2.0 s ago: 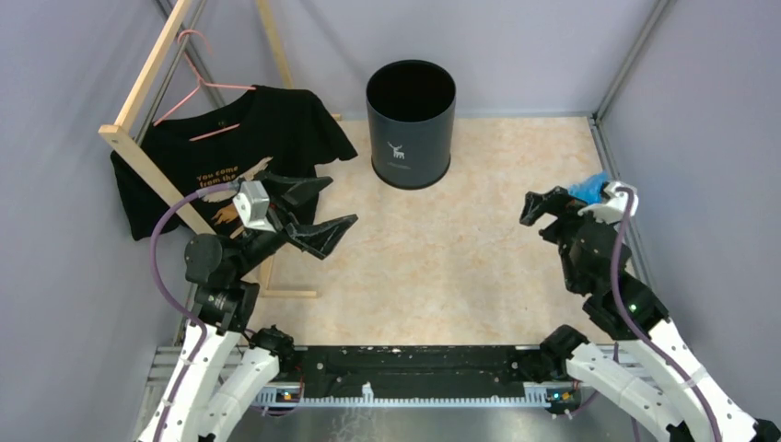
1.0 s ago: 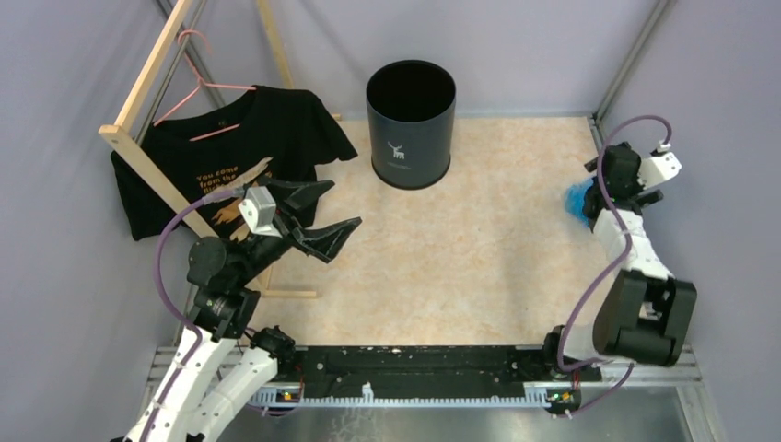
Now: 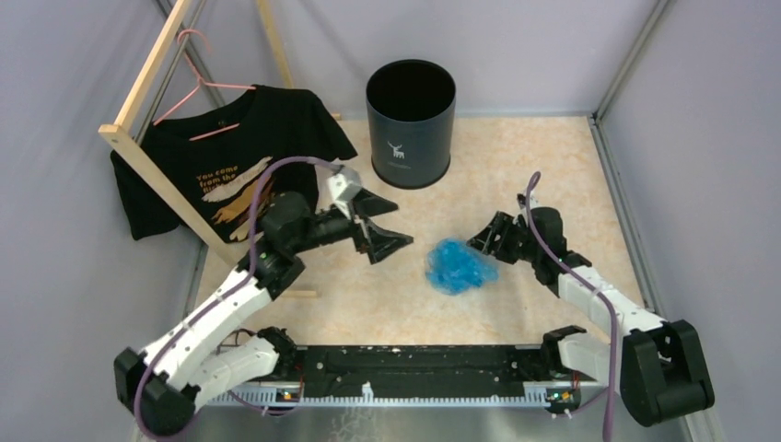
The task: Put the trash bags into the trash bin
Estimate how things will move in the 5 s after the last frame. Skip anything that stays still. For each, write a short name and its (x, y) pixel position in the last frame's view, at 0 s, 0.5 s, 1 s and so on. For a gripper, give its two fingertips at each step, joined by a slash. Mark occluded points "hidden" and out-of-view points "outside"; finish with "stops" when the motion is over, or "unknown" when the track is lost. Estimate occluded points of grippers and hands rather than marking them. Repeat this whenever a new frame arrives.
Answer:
blue plastic trash bag: (460, 266) (459, 267) (458, 268) (456, 269) (466, 242) (446, 236) (487, 220) (452, 248) (460, 240) (436, 230) (431, 244)
robot's left gripper: (399, 207)/(413, 237) (448, 224)/(473, 239) (429, 245)/(454, 250) (431, 244)/(455, 249) (425, 210)/(447, 225) (423, 205)/(447, 221) (428, 211)/(450, 225) (422, 204)/(447, 218) (427, 223)/(432, 225) (429, 198)/(429, 198) (426, 217)/(426, 217)
robot's right gripper: (469, 242)/(483, 247) (479, 243)/(501, 249) (473, 269)/(486, 274) (479, 262)/(479, 262) (492, 194)/(492, 194) (465, 251)/(465, 251) (466, 212)/(466, 212) (463, 221)/(463, 221) (465, 226)/(465, 226) (475, 237)/(475, 237) (464, 255)/(476, 257)

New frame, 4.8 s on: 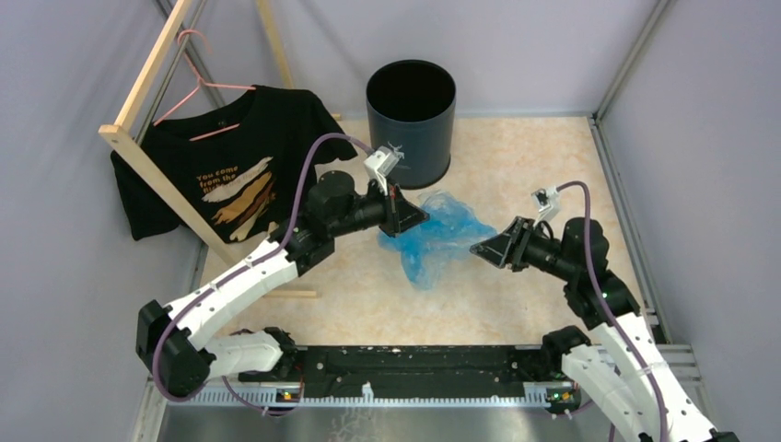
blue plastic trash bag: (433, 237) (426, 258) (424, 253) (423, 253) (426, 260) (429, 270) (431, 275) (432, 274) (440, 232) (505, 154) (504, 200)
robot's left gripper: (429, 215)/(429, 215) (423, 218)/(423, 218) (416, 213)/(416, 213) (413, 205)/(413, 205) (418, 209)/(420, 210) (373, 251)/(402, 259) (374, 308)/(395, 308) (396, 298)/(406, 298) (405, 246)/(405, 246) (365, 181)/(365, 181) (379, 244)/(407, 250)
robot's right gripper: (472, 247)/(479, 247) (459, 271)/(473, 279) (467, 251)/(486, 253) (461, 263)/(471, 262) (466, 257)/(466, 257) (478, 257)/(478, 257) (478, 255)/(478, 255) (478, 257)/(478, 257) (484, 245)/(484, 245) (507, 193)/(507, 193) (465, 251)/(465, 251)

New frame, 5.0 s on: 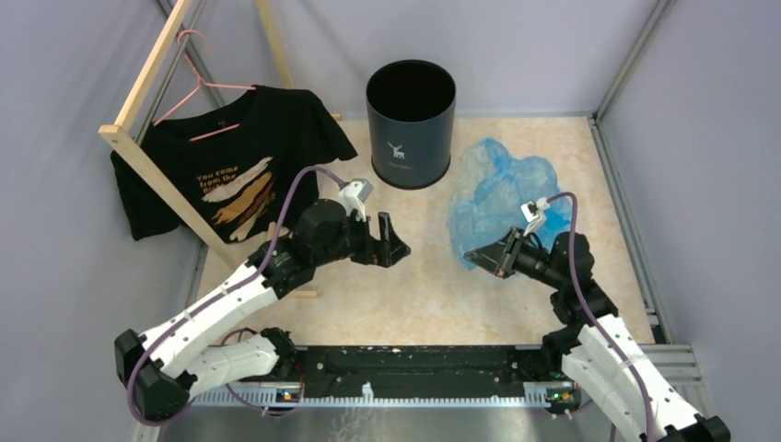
blue plastic trash bag: (504, 204) (501, 232) (500, 238) (498, 237) (498, 237) (492, 238) (434, 212) (398, 226) (402, 237) (416, 250) (433, 243)
robot's left gripper: (380, 244)/(409, 249) (415, 274)/(439, 269) (428, 273)/(446, 256) (437, 261)/(445, 247) (446, 255)/(451, 240) (439, 236)/(439, 236) (395, 205)/(395, 205) (390, 232)/(390, 232) (398, 239)/(398, 239) (376, 232)/(376, 232) (376, 221)/(376, 221)
robot's right gripper: (465, 253)/(465, 253) (469, 279)/(469, 279) (473, 279)/(473, 279) (477, 271)/(477, 271) (479, 264)/(479, 264) (478, 268)/(478, 268) (450, 293)/(453, 292) (443, 262)/(457, 259) (410, 243)/(421, 242) (438, 250)/(439, 250) (483, 253)/(483, 253)

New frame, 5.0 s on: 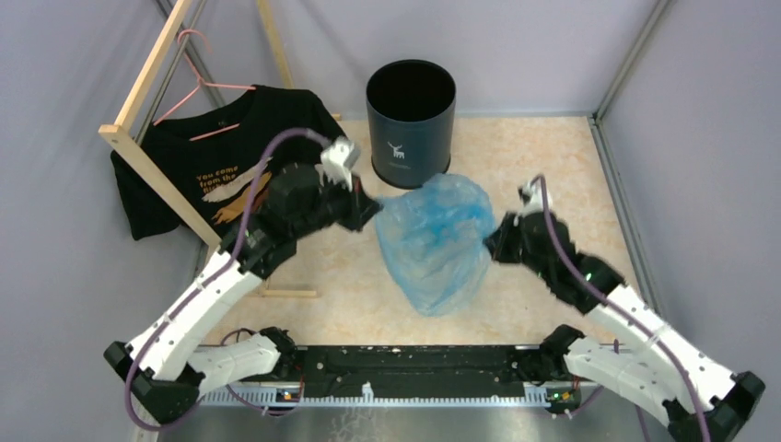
blue plastic trash bag: (434, 242) (465, 133) (444, 286) (442, 250) (428, 238) (404, 229) (395, 244) (412, 254) (440, 262) (475, 258) (474, 258)
robot's left gripper: (382, 204)/(382, 204) (342, 172)/(342, 172) (365, 253)/(365, 253) (353, 197)/(353, 197) (354, 254)/(354, 254) (342, 204)/(342, 204) (384, 202)/(384, 202) (436, 194)/(436, 194) (468, 215)/(468, 215) (493, 218)/(493, 218) (489, 207)/(513, 220)
robot's right gripper: (486, 239)/(486, 239) (544, 176)/(544, 176) (470, 265)/(470, 265) (472, 219)/(472, 219) (463, 300)/(463, 300) (472, 230)/(472, 230) (454, 243)/(454, 243) (451, 227)/(451, 227) (462, 234)/(464, 228) (466, 236)/(472, 229) (489, 233)/(489, 233)

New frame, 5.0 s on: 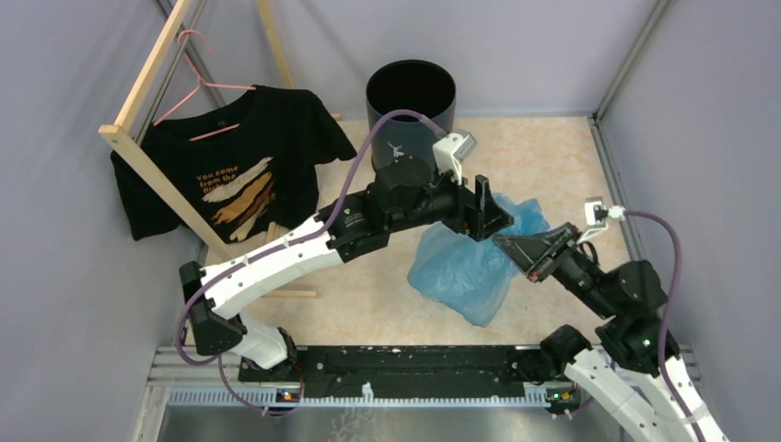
blue plastic trash bag: (473, 258) (520, 273) (551, 286) (520, 286) (499, 283) (509, 282) (518, 280) (513, 283) (504, 247) (453, 208) (442, 203)
dark cylindrical trash bin: (411, 123) (411, 123) (411, 123) (411, 123) (401, 143) (420, 194) (418, 228) (415, 237) stops
robot's left gripper: (483, 202)/(511, 217) (415, 119)/(453, 133) (416, 100)/(446, 118) (426, 112)/(440, 122) (437, 132)/(438, 133) (463, 194)/(463, 195) (453, 242)/(453, 242) (451, 241)/(475, 261) (356, 183)/(392, 210) (360, 206)/(396, 232) (328, 201)/(366, 223)
robot's right gripper: (495, 234)/(495, 234) (554, 247)/(554, 247) (546, 247)/(546, 247) (516, 254)/(516, 254) (514, 256)/(514, 256) (516, 255)/(516, 255) (527, 248)/(527, 248) (534, 243)/(534, 243) (495, 172)/(495, 172) (472, 140)/(472, 140) (471, 154)/(471, 154)

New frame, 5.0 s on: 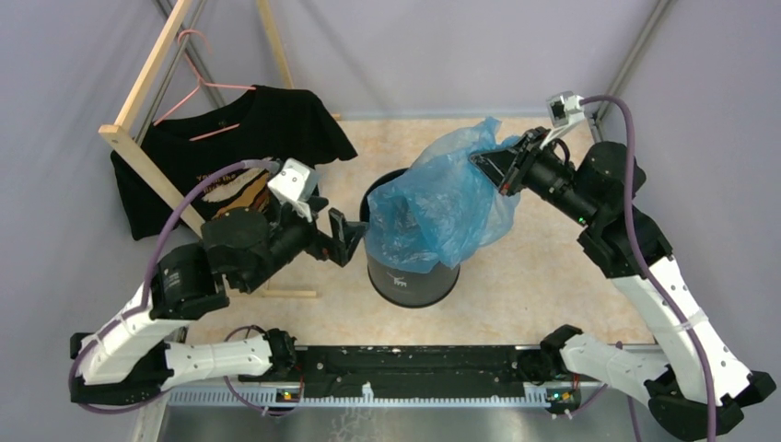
blue plastic trash bag: (442, 203) (442, 200) (440, 199) (438, 199) (440, 201) (441, 201) (436, 199) (429, 202) (425, 202) (414, 199) (408, 202)
robot's left gripper: (328, 201)/(366, 223) (378, 214)/(408, 236) (388, 208)/(425, 221) (387, 206)/(422, 218) (366, 205)/(399, 224) (398, 219)/(424, 245) (393, 214)/(421, 227) (373, 213)/(397, 239) (402, 211)/(425, 233) (398, 208)/(408, 213) (379, 213)/(379, 213)
robot's right gripper: (471, 154)/(471, 154) (457, 143)/(457, 143) (433, 158)/(433, 158) (429, 179)/(429, 179) (431, 183)/(431, 183) (432, 179)/(432, 179) (416, 188)/(416, 188) (412, 188)/(412, 188) (391, 189)/(391, 189) (382, 189)/(382, 189) (413, 213)/(427, 208)

